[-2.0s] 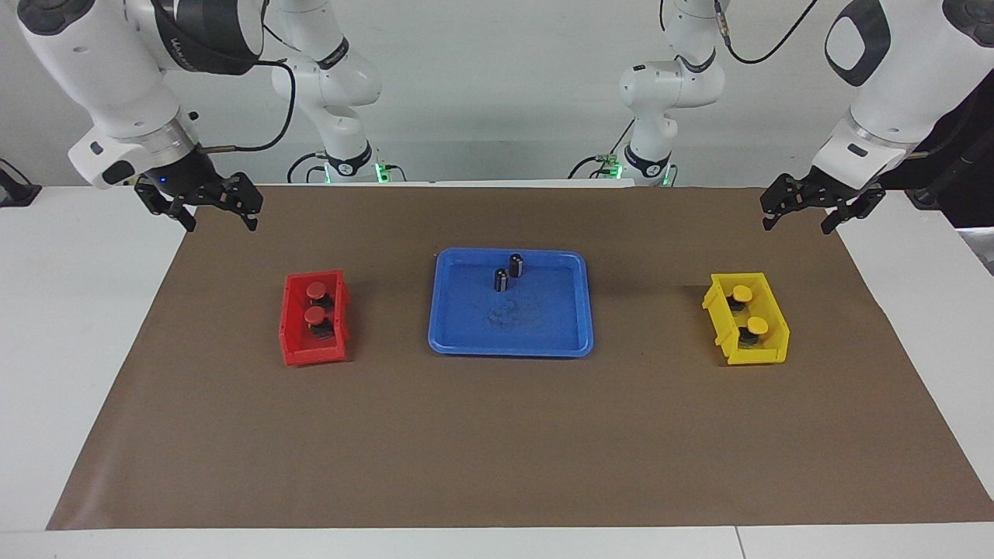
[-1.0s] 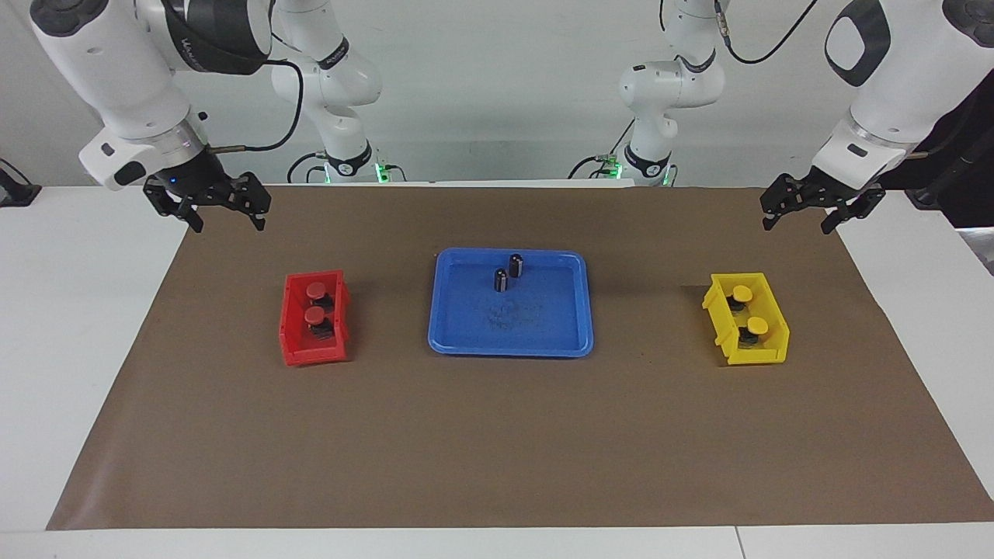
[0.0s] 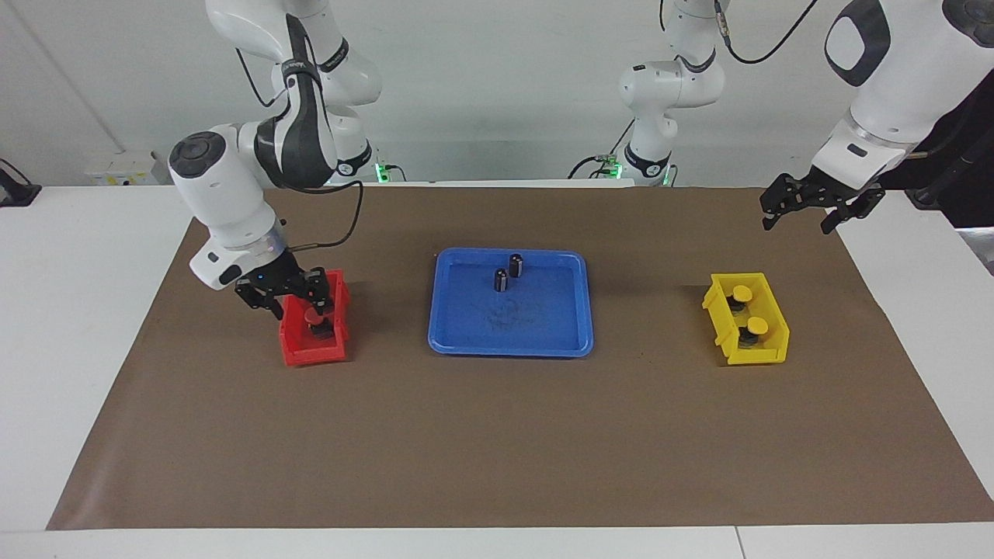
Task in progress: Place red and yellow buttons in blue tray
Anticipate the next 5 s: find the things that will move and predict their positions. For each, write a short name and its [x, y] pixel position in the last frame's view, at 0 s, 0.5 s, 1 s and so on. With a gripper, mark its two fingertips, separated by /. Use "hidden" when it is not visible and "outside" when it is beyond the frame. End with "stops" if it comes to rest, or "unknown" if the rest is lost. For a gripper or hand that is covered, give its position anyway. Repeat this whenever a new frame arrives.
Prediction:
red push button: [318, 321] [318, 321] [318, 321] [318, 321] [347, 318] [417, 309] [486, 300] [502, 307] stops
yellow push button: [752, 331] [752, 331] [752, 331] [752, 331] [752, 331] [752, 331] [752, 331] [752, 331] [754, 332] [784, 315] [638, 291]
robot's left gripper: [770, 227]/[825, 229] [768, 226]/[823, 229] [769, 226]/[824, 229] [770, 226]/[825, 229] [774, 227]/[829, 229] [780, 281]/[830, 281] [753, 323]/[787, 323] [748, 329]/[780, 329] [745, 331]/[770, 330] [779, 314]/[800, 314] [633, 288]/[654, 286]
robot's right gripper: [282, 316]/[320, 312] [294, 323]/[328, 320] [298, 323]/[331, 319] [300, 323]/[331, 319] [304, 316]/[323, 313] [341, 297]/[363, 294] [483, 301]/[502, 300] [492, 307]/[510, 306] [455, 308]/[497, 307] [297, 290]/[343, 286] [296, 298]/[332, 294]

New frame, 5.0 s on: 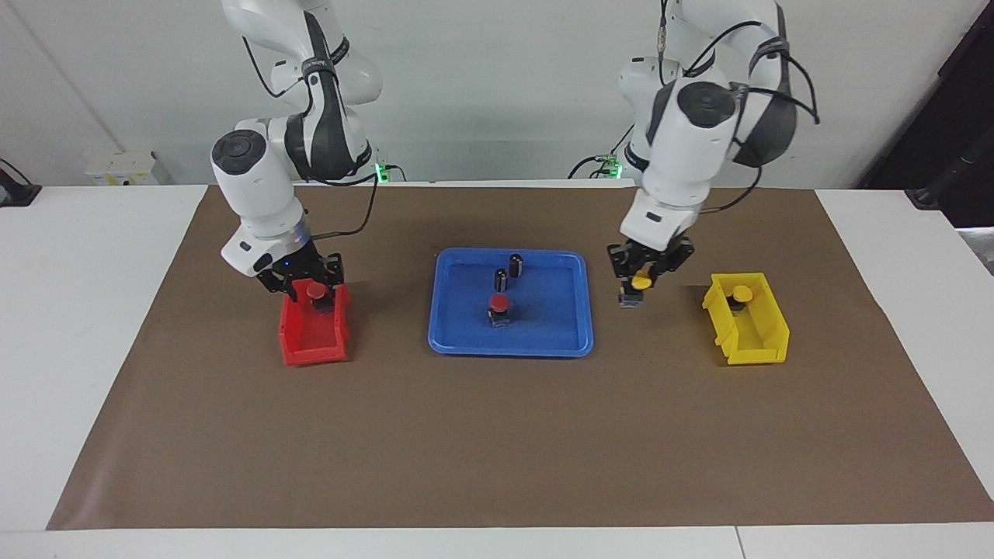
red push button: [320, 297] [320, 297] [320, 297] [318, 297] [337, 295] [409, 297] [454, 304] [458, 311] stops
yellow push button: [635, 290] [562, 312] [548, 317] stops
yellow push button: [738, 300] [738, 300] [738, 300] [738, 300] [738, 300] [738, 300] [738, 300] [739, 300] [740, 301] [728, 302] [668, 300]
robot's left gripper: [629, 288]/[650, 286] [554, 312]/[573, 310] [538, 317]/[555, 314] [529, 314]/[562, 309] [655, 301]/[701, 295] [725, 313]/[769, 309] [736, 308]/[771, 307] [734, 300]/[768, 300] [730, 298]/[758, 298] [750, 298]/[770, 298] [627, 291]/[648, 288]
robot's right gripper: [296, 299]/[332, 294] [297, 298]/[328, 296] [302, 295]/[331, 292] [304, 292]/[330, 289] [303, 285]/[323, 282] [407, 289]/[428, 287] [446, 300]/[466, 298] [449, 308]/[468, 306] [414, 303]/[459, 302] [282, 277]/[333, 283] [195, 227]/[248, 232]

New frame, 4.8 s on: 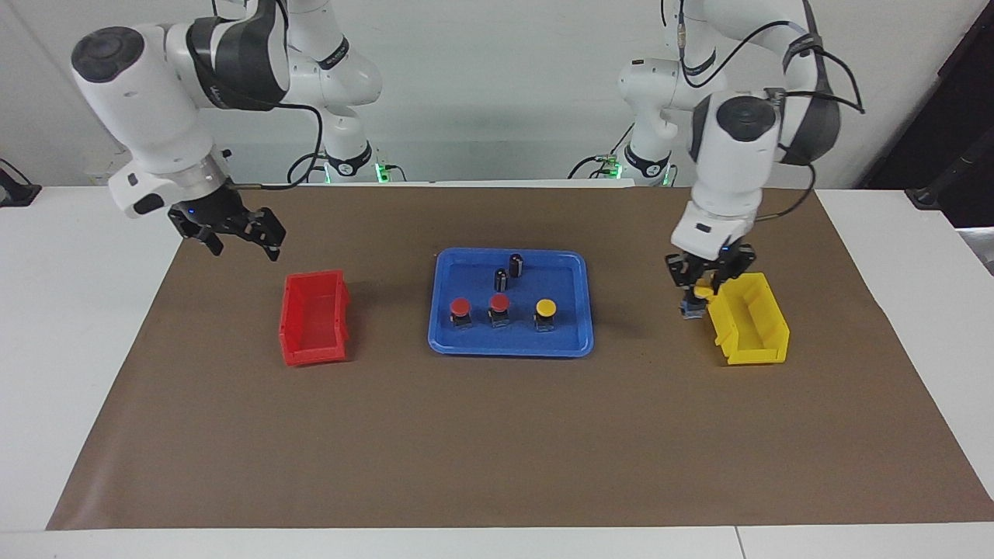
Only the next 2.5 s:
yellow push button: [697, 300] [623, 301] [566, 302] stops
robot's left gripper: [692, 296]/[713, 293] [589, 300]/[608, 298] [557, 300]/[575, 298] [561, 298]/[579, 296] [556, 294]/[581, 291] [583, 273]/[627, 265]
robot's right gripper: [219, 250]/[271, 255] [192, 214]/[247, 219] [192, 215]/[246, 219] [194, 216]/[248, 220] stops

